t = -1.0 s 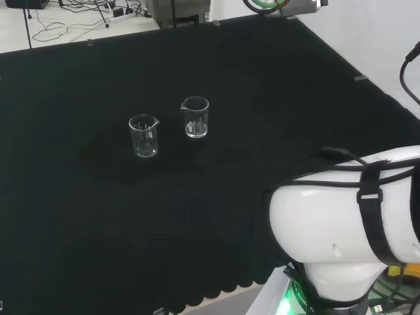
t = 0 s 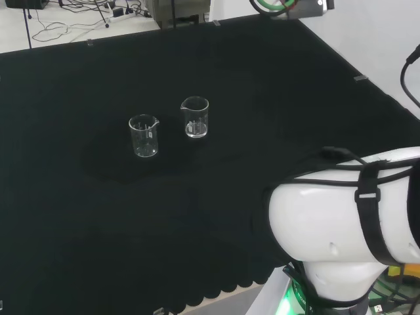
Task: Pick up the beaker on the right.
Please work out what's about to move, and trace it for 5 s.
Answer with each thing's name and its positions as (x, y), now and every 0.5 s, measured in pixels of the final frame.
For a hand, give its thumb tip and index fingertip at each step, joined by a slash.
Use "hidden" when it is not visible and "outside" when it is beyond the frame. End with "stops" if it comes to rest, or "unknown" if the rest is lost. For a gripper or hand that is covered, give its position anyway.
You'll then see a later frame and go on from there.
robot hand: outside (241, 5)/(241, 5) (239, 30)/(247, 4) (227, 56)/(232, 30) (215, 83)/(217, 56) (205, 95)/(204, 66) (203, 99)/(201, 72) (201, 110)/(199, 81) (202, 109)/(199, 81) (202, 112)/(199, 84) (203, 115)/(198, 87)

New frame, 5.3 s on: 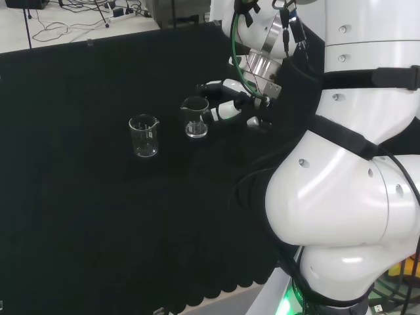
glass beaker with clear liquid: (196, 117) (196, 117) (196, 117) (196, 117) (196, 117) (196, 117) (195, 117) (195, 117) (194, 115) (195, 108) (196, 101)
robot hand: (203, 117)/(198, 89) (200, 119)/(196, 89) (198, 120)/(195, 90) (195, 121)/(193, 91) (193, 121)/(191, 92) (191, 122)/(189, 93) (190, 122)/(188, 95) (190, 123)/(188, 98) (189, 122)/(187, 98) (190, 115)/(187, 91) (190, 108)/(188, 84)

